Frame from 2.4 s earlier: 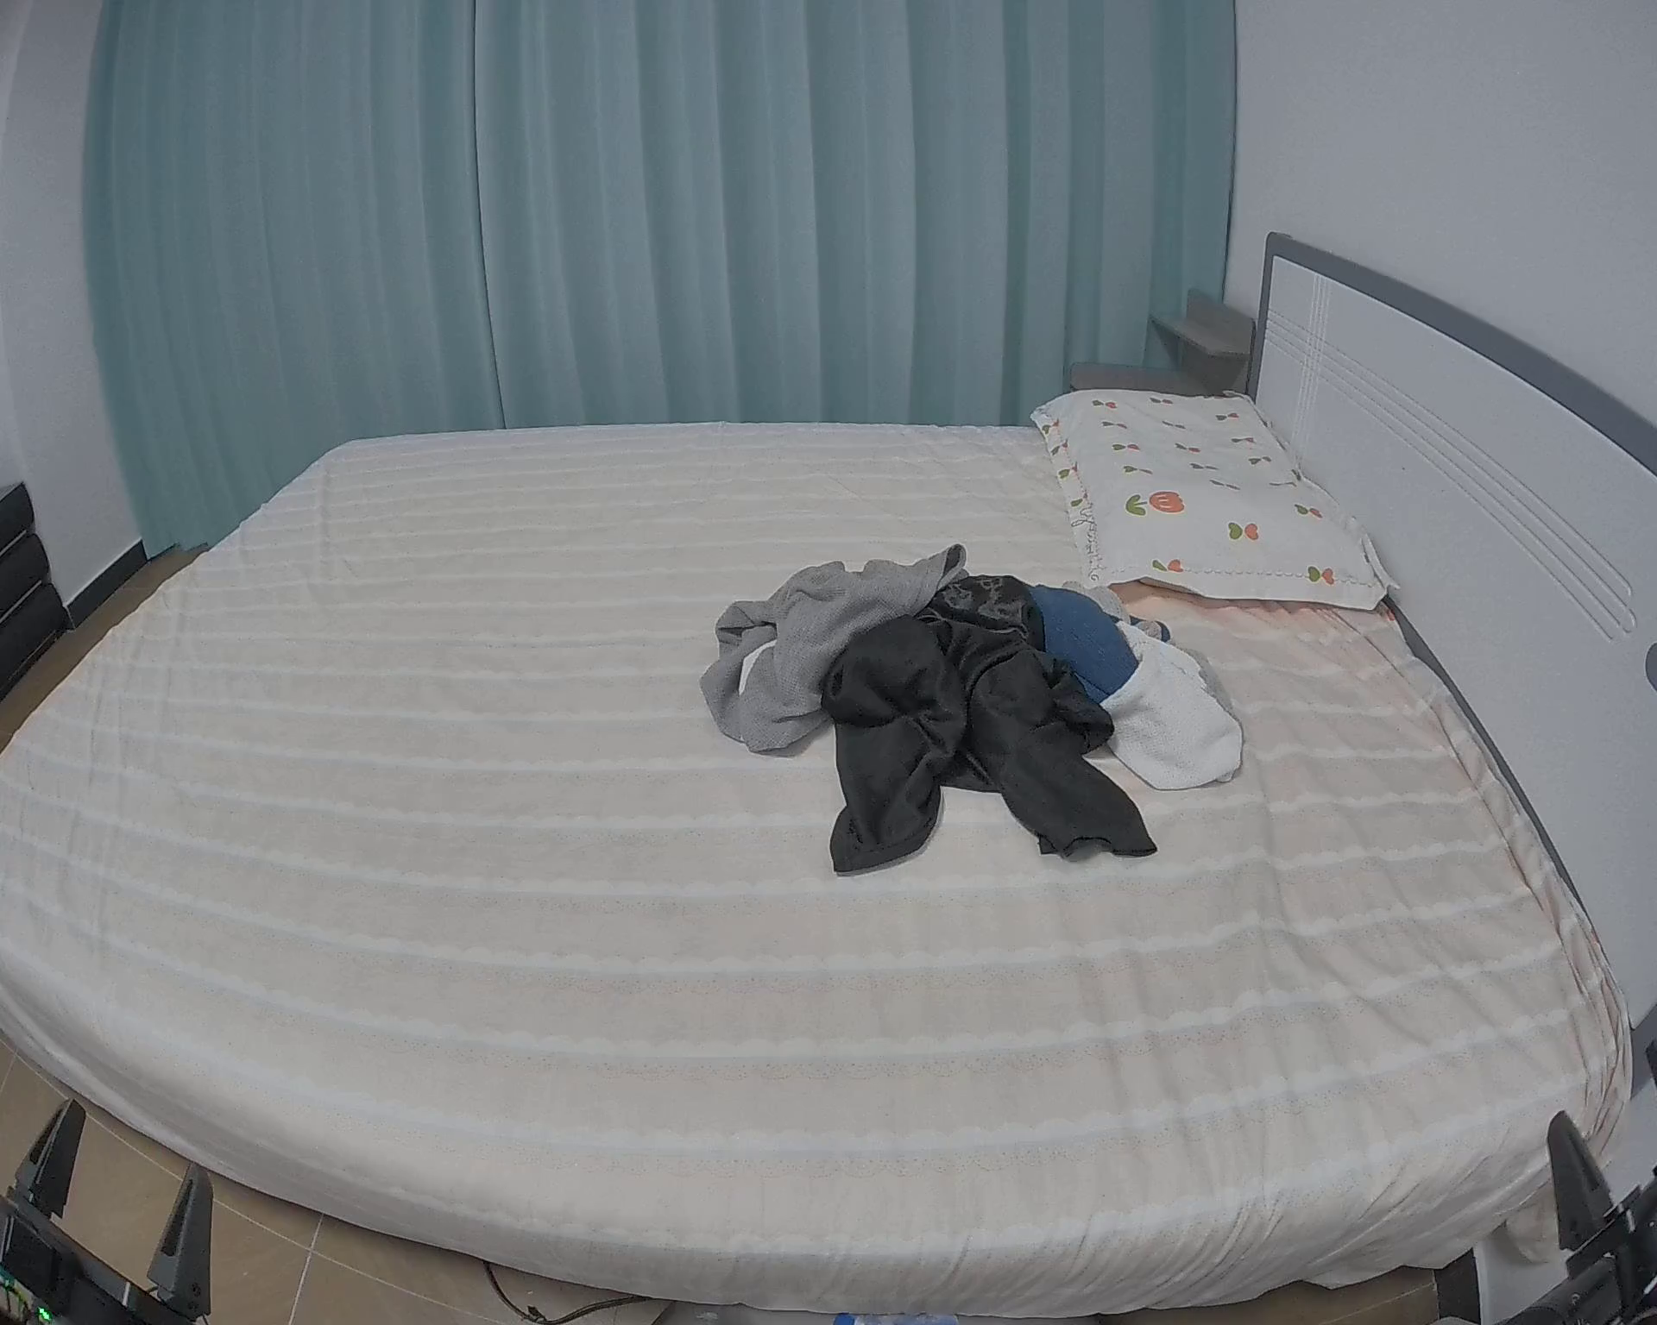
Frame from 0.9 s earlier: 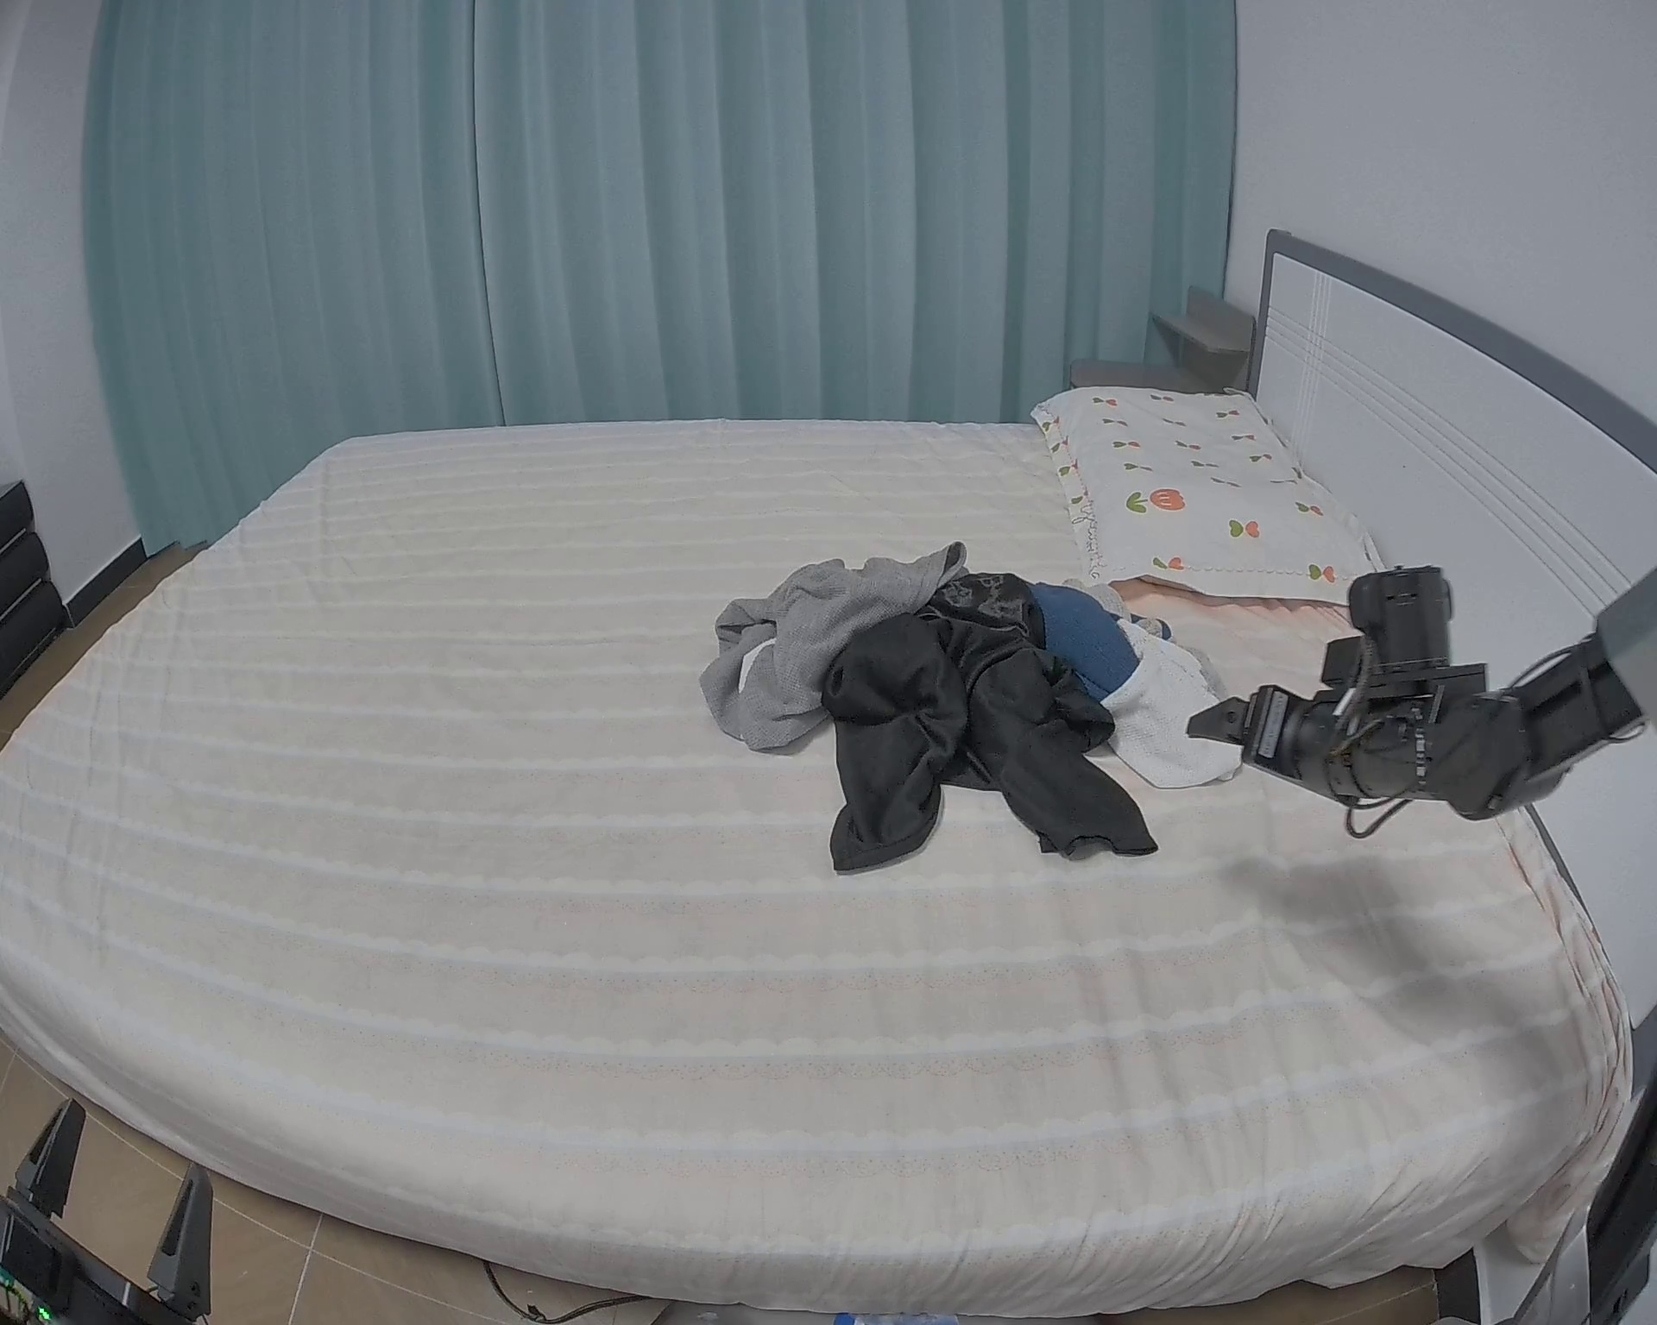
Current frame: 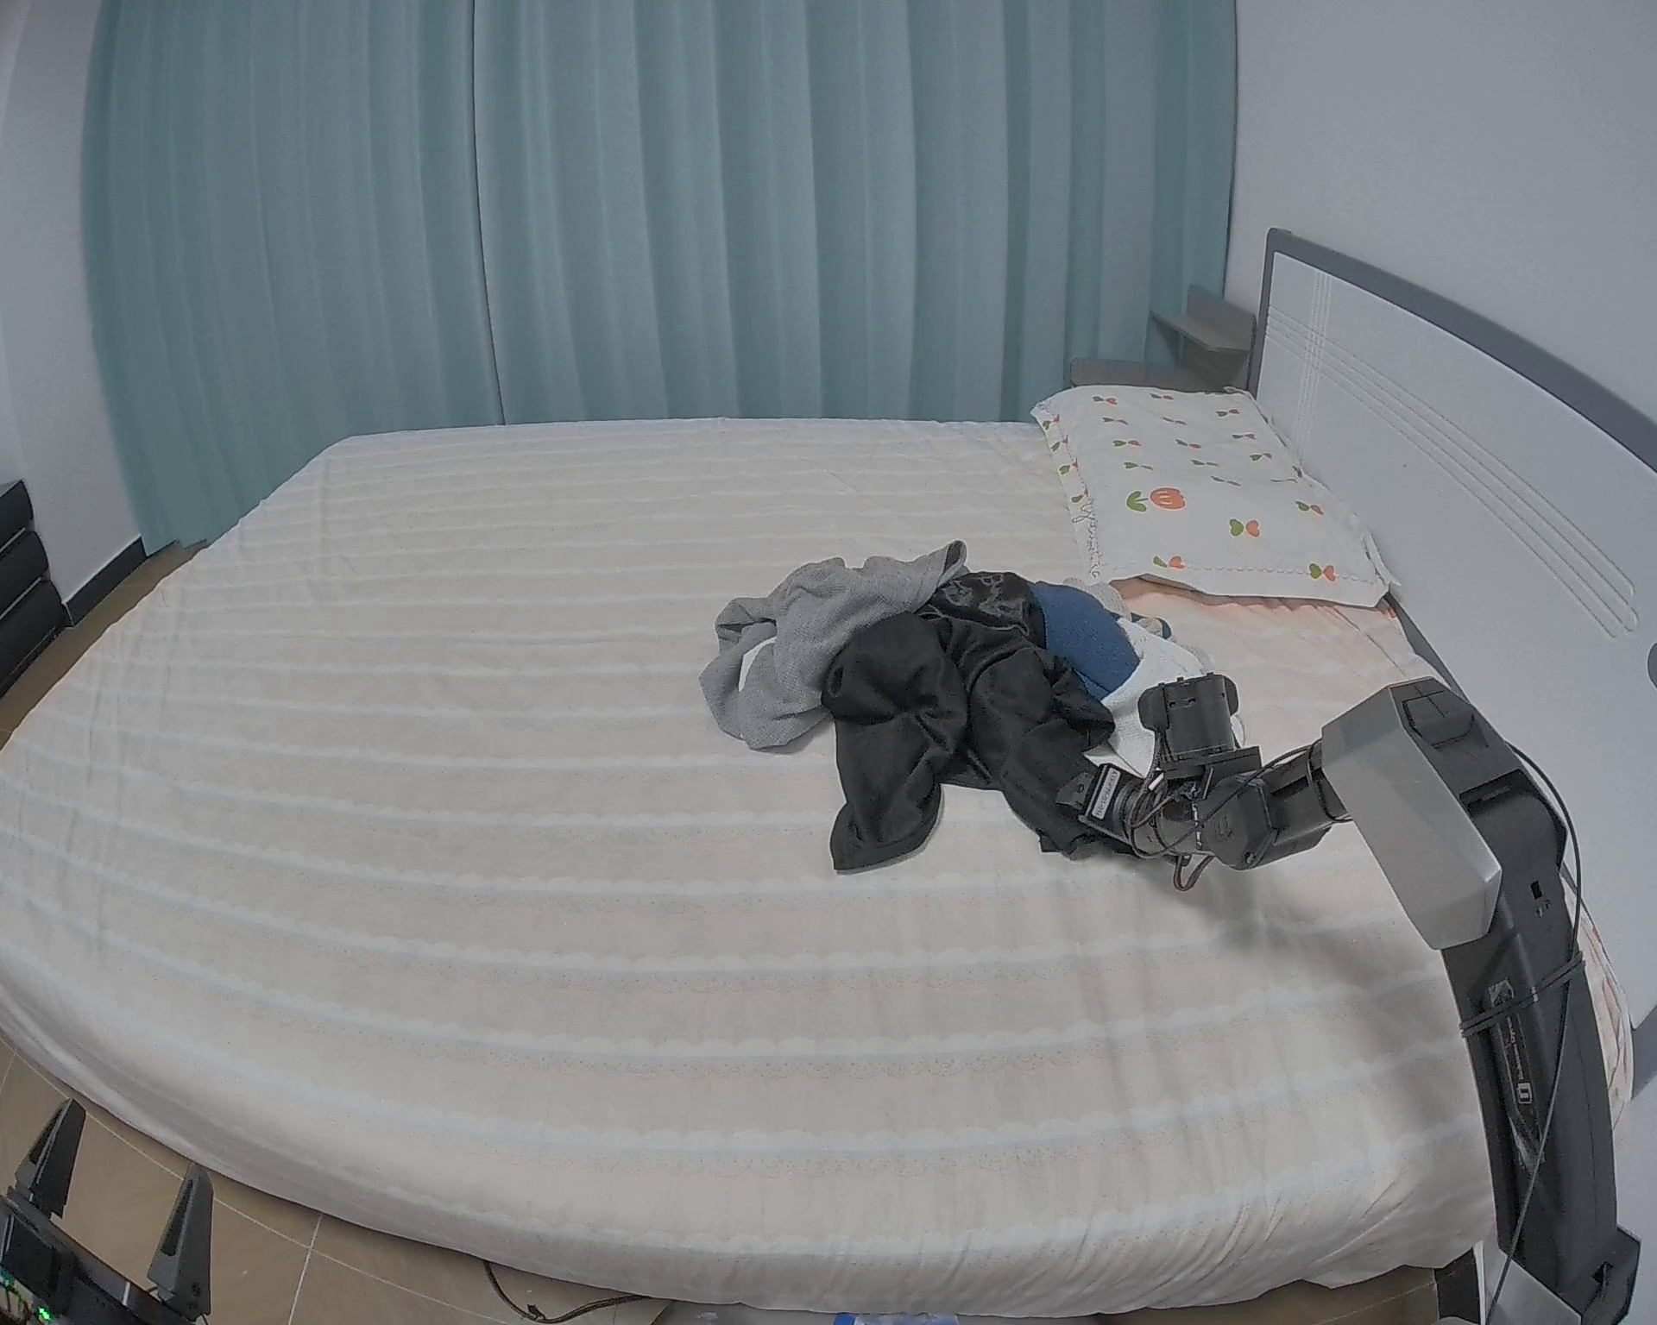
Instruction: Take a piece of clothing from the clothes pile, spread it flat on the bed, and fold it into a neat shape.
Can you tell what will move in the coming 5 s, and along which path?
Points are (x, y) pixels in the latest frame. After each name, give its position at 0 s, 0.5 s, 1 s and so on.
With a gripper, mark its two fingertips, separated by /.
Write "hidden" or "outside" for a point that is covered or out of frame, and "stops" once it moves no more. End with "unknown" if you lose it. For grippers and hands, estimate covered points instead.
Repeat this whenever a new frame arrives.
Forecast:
black T-shirt: (963, 725) (963, 726) (975, 732) (1003, 745) (1031, 758) (1051, 769) (1051, 771) (1051, 766) (1054, 757) (1056, 750) (1064, 745)
robot's left gripper: (82, 1106)/(199, 1169) (82, 1106)/(199, 1169) (82, 1106)/(200, 1169) (82, 1106)/(200, 1169) (83, 1105)/(202, 1171) (34, 1006)/(132, 1082) (216, 930)/(338, 1002) (480, 886)/(614, 928) (729, 864)/(854, 893) (815, 868)/(931, 882) (891, 847)/(926, 846)
robot's right gripper: (1067, 788)/(1140, 825) (1105, 811)/(1110, 813) (1117, 840)/(1123, 844) (1135, 732)/(1140, 737) (1200, 596)/(1204, 603) (1226, 569)/(1229, 576) (1224, 572)/(1227, 580) (1223, 553)/(1227, 560) (1222, 524)/(1226, 531) (1215, 511)/(1218, 519) (1236, 488)/(1238, 496)

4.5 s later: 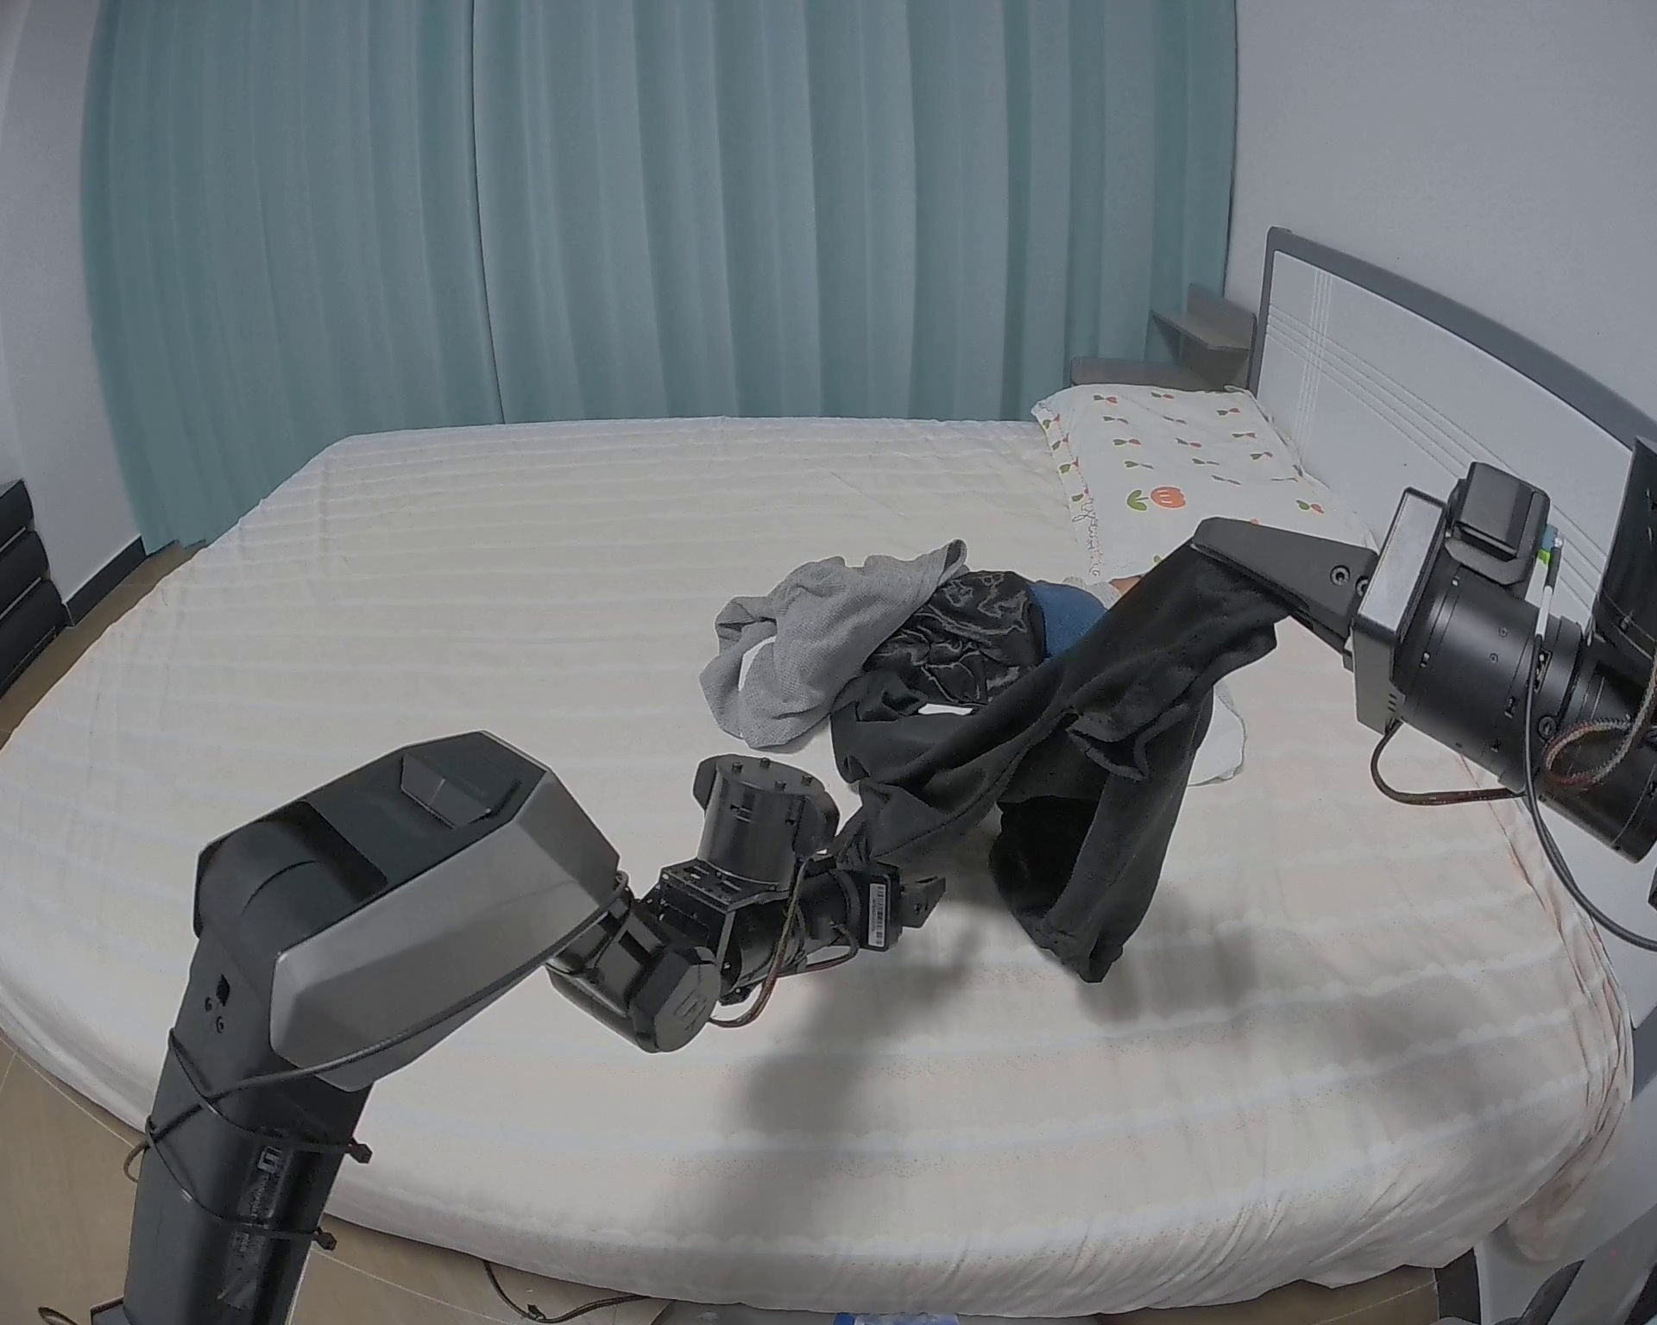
black T-shirt: (1056, 750) (1064, 745) (1061, 787) (1023, 795) (979, 835) (941, 881) (925, 861) (918, 857) (935, 867) (959, 880) (965, 882)
robot's left gripper: (815, 868)/(931, 882) (891, 847)/(926, 846) (847, 853)/(854, 852) (736, 688)/(744, 685) (656, 728)/(664, 724) (663, 819)/(671, 815) (659, 829)/(667, 825) (639, 814)/(647, 810) (630, 802)/(637, 797) stops
robot's right gripper: (1215, 511)/(1218, 519) (1236, 488)/(1238, 496) (1251, 527)/(1254, 535) (1261, 454)/(1265, 461) (1198, 611)/(1203, 615) (1177, 702)/(1182, 706) (1157, 728)/(1162, 732) (1139, 745)/(1144, 748) (1139, 742)/(1144, 745) (1150, 724)/(1155, 728) (1161, 691)/(1165, 696)

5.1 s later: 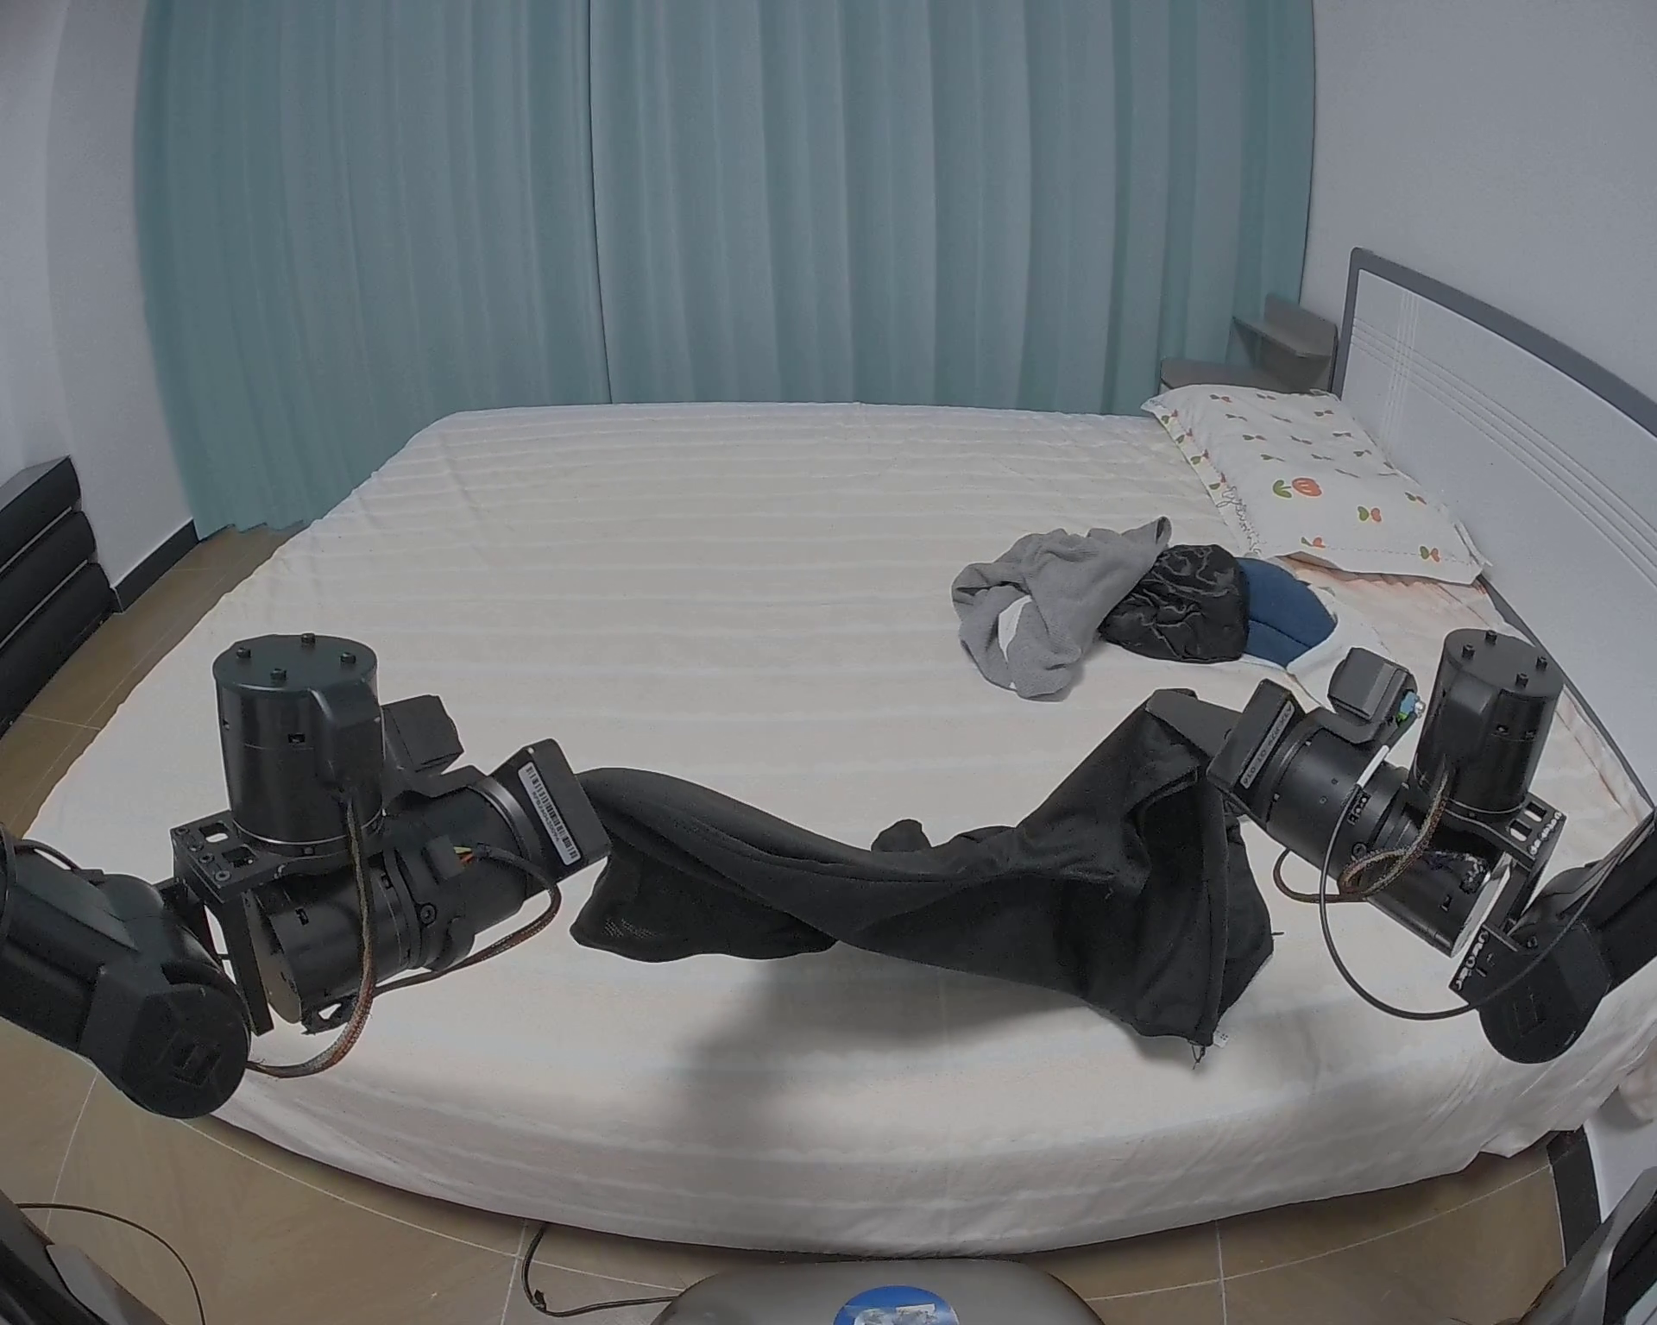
black T-shirt: (966, 882) (968, 888) (967, 900) (958, 911) (942, 880) (937, 657) (953, 709) (932, 800) (913, 906) (901, 962) (896, 986)
robot's left gripper: (623, 793)/(630, 788) (618, 789)/(625, 784) (594, 805)/(601, 801) (562, 850)/(569, 846) (501, 839)/(509, 835) (431, 544)/(438, 537) (545, 513)/(552, 507) (621, 555)/(628, 551) (665, 695)/(671, 691) (593, 770)/(676, 709) (575, 824)/(646, 746)
robot's right gripper: (1164, 686)/(1169, 691) (1171, 672)/(1176, 677) (1173, 682)/(1177, 687) (1214, 703)/(1219, 708) (1350, 653)/(1354, 659) (1539, 262)/(1541, 272) (1398, 265)/(1403, 273) (1293, 368)/(1298, 374) (1206, 543)/(1211, 548) (1161, 650)/(1232, 709) (1192, 699)/(1250, 769)

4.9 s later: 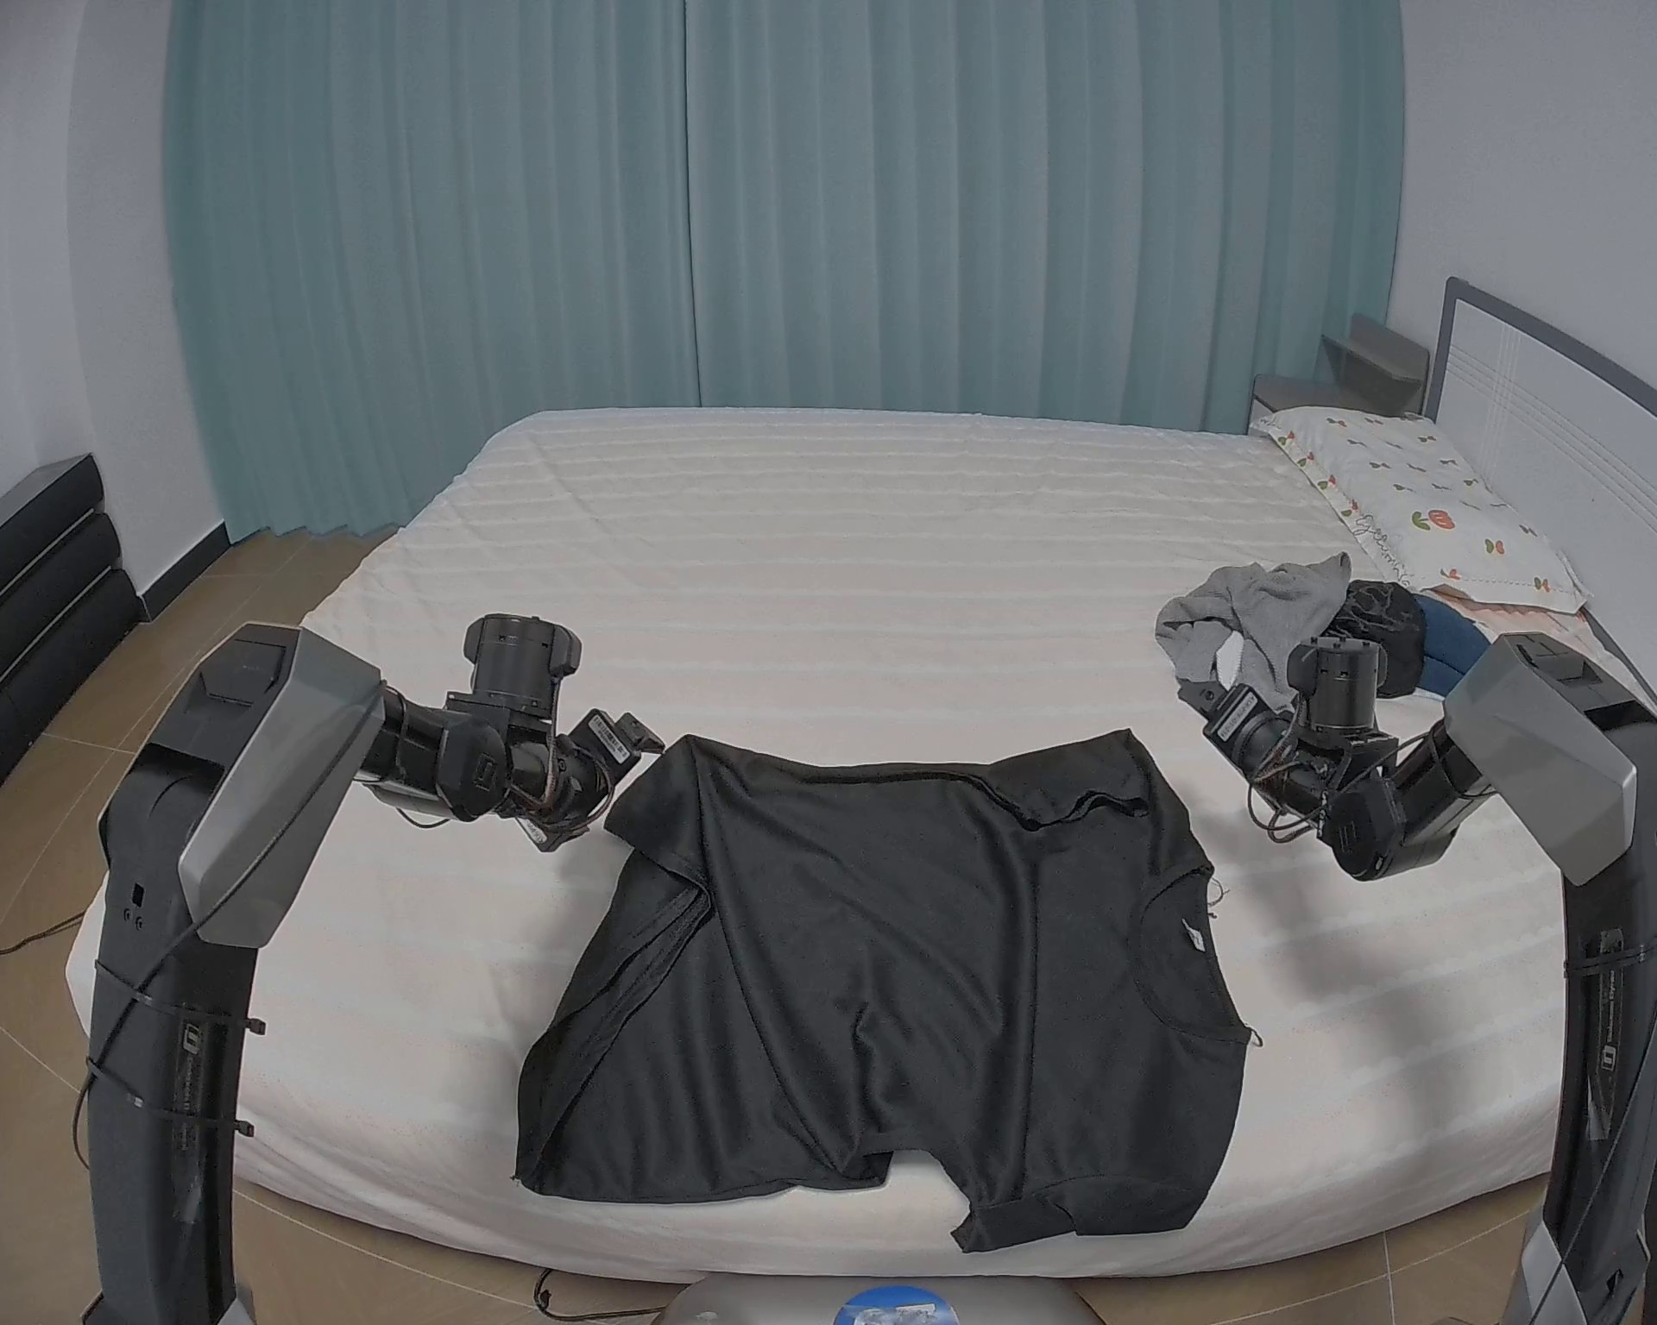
black T-shirt: (896, 986) (896, 986) (896, 999) (898, 1030) (898, 1030) (898, 1030) (887, 1021) (873, 1011) stops
robot's left gripper: (582, 825)/(654, 750) (549, 856)/(619, 775) (539, 875)/(601, 784) (554, 852)/(615, 762) (592, 851)/(661, 775) (597, 872)/(665, 802) (603, 805)/(607, 800) (557, 714)/(561, 710) (530, 722)/(535, 718) (534, 750)/(539, 746) (531, 754)/(536, 750)
robot's right gripper: (1192, 684)/(1253, 751) (1176, 752)/(1229, 829) (1179, 786)/(1224, 872) (1176, 791)/(1222, 876) (1173, 799)/(1219, 884) (1167, 804)/(1214, 888) (1167, 803)/(1214, 887) (1170, 794)/(1215, 878) (1157, 779)/(1216, 846) (1139, 793)/(1188, 827) (1182, 742)/(1185, 745)

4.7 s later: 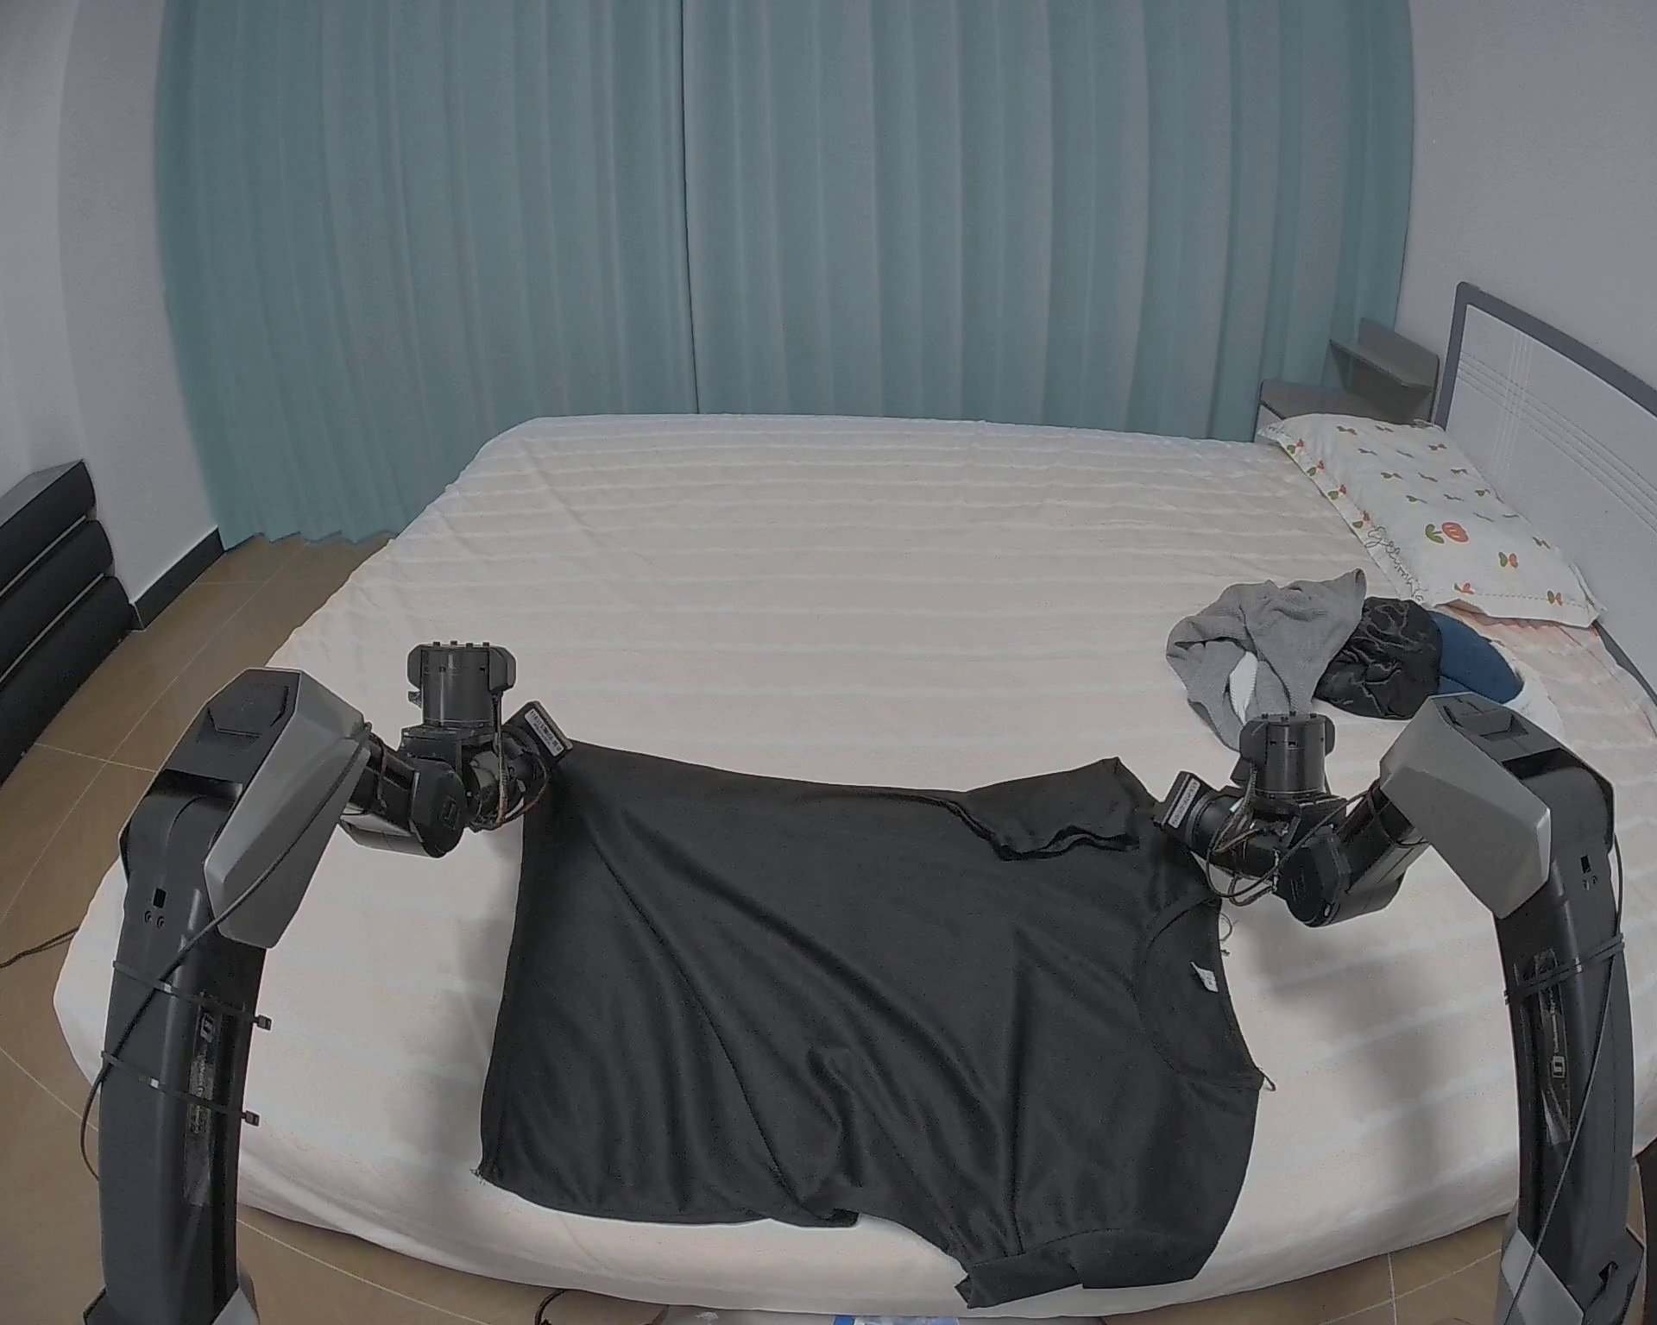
black T-shirt: (862, 1012) (865, 998) (869, 984) (870, 978) (869, 955) (867, 921) (858, 903) (850, 894) stops
robot's left gripper: (535, 753)/(540, 749) (529, 739)/(534, 735) (527, 728)/(550, 708) (486, 768)/(556, 702) (467, 889)/(541, 815) (475, 981)/(554, 909) (495, 1009)/(574, 939) (488, 1034)/(571, 968) (450, 1054)/(548, 1005) (492, 1048)/(524, 1033) (492, 1025)/(497, 1022)
robot's right gripper: (1163, 799)/(1168, 803) (1198, 696)/(1201, 699) (1188, 701)/(1194, 705) (1176, 712)/(1238, 767) (1201, 774)/(1263, 845) (1209, 842)/(1264, 922) (1194, 869)/(1251, 945) (1181, 889)/(1240, 962) (1171, 909)/(1231, 979) (1149, 954)/(1215, 1017) (1141, 978)/(1191, 1024)

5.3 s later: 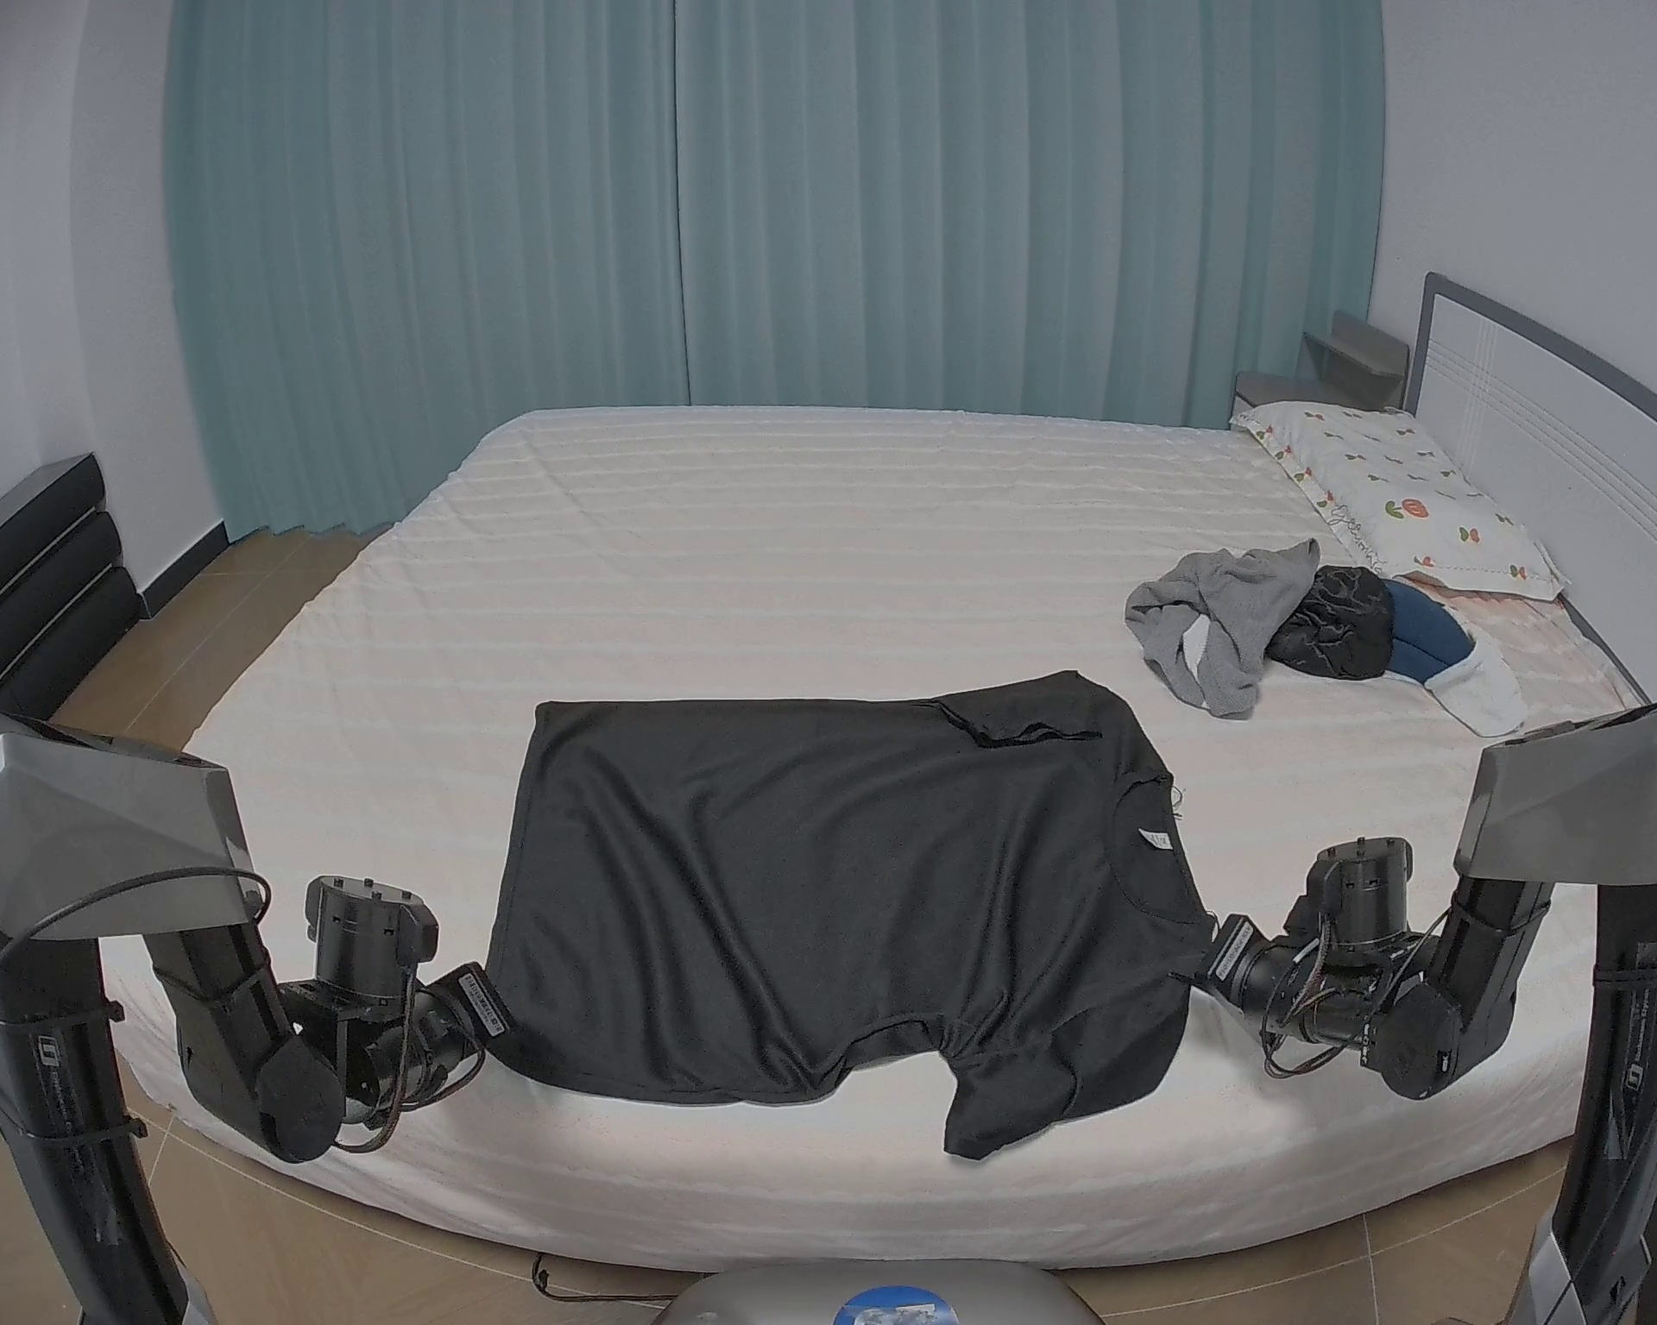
black T-shirt: (844, 898) (844, 878) (842, 852) (835, 832) (831, 825) (831, 828) (831, 828) (838, 833) (846, 867) (849, 901) (849, 924)
robot's left gripper: (478, 1009)/(484, 1006) (443, 960)/(448, 957) (400, 899)/(404, 895) (390, 852)/(393, 848) (394, 875)/(398, 870) (398, 887)/(401, 882) (398, 891)/(401, 886) (400, 900)/(404, 896) (407, 955)/(412, 952) (404, 1034)/(411, 1033) (416, 1071)/(422, 1071)
robot's right gripper: (1179, 956)/(1182, 959) (1187, 853)/(1190, 857) (1166, 786)/(1169, 790) (1138, 766)/(1141, 770) (1100, 728)/(1165, 792) (1071, 852)/(1143, 913) (1031, 871)/(1104, 925) (1085, 918)/(1089, 921) (1187, 985)/(1191, 988) (1243, 1117)/(1248, 1119) (1205, 1110)/(1275, 1124)

